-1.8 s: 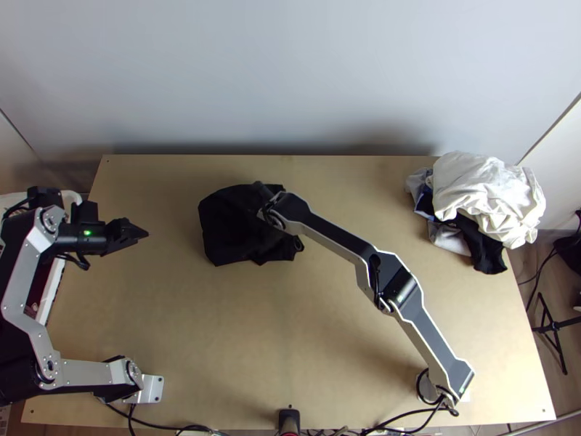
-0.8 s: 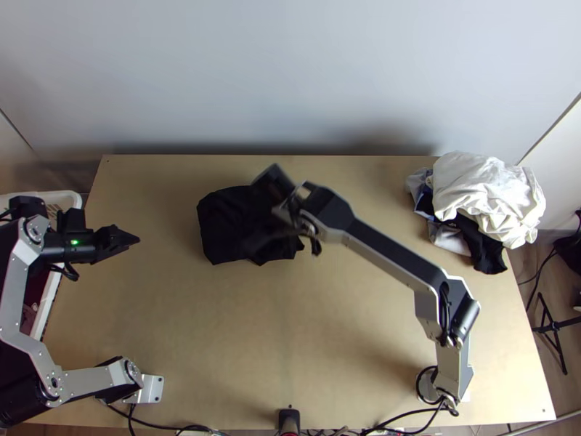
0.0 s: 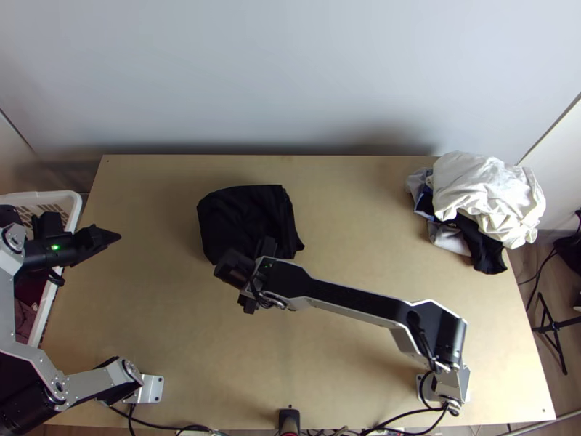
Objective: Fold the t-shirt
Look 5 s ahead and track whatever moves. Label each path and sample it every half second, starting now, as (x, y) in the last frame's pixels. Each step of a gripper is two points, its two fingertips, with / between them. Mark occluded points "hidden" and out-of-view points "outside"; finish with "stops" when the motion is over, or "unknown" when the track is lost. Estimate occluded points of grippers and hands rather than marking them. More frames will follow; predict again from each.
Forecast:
black t-shirt: (249, 223) (249, 223) (249, 223) (251, 220) (258, 214) (267, 214) (292, 192) (318, 171) (385, 147) (451, 126) (473, 142)
robot's left gripper: (108, 247)/(122, 238) (104, 247)/(122, 234) (103, 244)/(121, 230) (105, 243)/(122, 230) (107, 243)/(124, 230) (106, 243)/(123, 230) (110, 246)/(128, 233) (113, 247)/(130, 235) (119, 250)/(137, 238) (126, 254)/(144, 242) (142, 254)/(160, 244)
robot's right gripper: (248, 283)/(258, 249) (240, 284)/(245, 252) (239, 276)/(244, 245) (248, 259)/(255, 230) (261, 244)/(265, 228) (265, 231)/(265, 230) (274, 205)/(274, 204) (325, 166)/(326, 164) (395, 129)/(396, 128) (475, 122)/(476, 121) (552, 122)/(554, 121)

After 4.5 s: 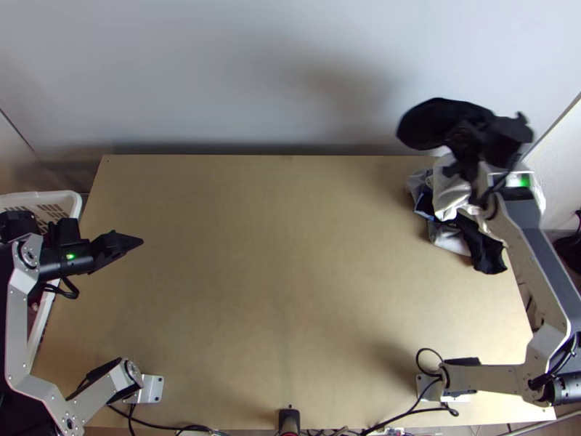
black t-shirt: (451, 126) (473, 142) (494, 158) (503, 174) (499, 184) stops
robot's left gripper: (126, 254)/(144, 242) (142, 254)/(160, 244) (149, 255)/(167, 245) (147, 255)/(165, 245) (147, 259)/(166, 248) (150, 269)/(169, 259) (146, 266)/(166, 257) (136, 247)/(160, 239) (125, 235)/(154, 233) (129, 234)/(162, 234) (148, 249)/(180, 253)
robot's right gripper: (475, 122)/(476, 121) (552, 122)/(554, 121) (554, 141)/(556, 139) (489, 189)/(490, 188) (472, 204)/(479, 200) (469, 210)/(503, 191) (446, 219)/(485, 202) (421, 231)/(461, 227) (428, 246)/(466, 245) (423, 257)/(462, 253) (409, 270)/(445, 263)

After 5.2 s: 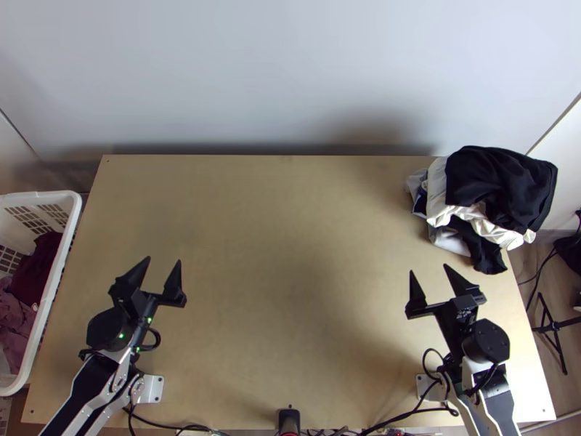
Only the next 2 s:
robot's left gripper: (151, 256)/(183, 261) (145, 263)/(176, 266) (137, 269)/(168, 270) stops

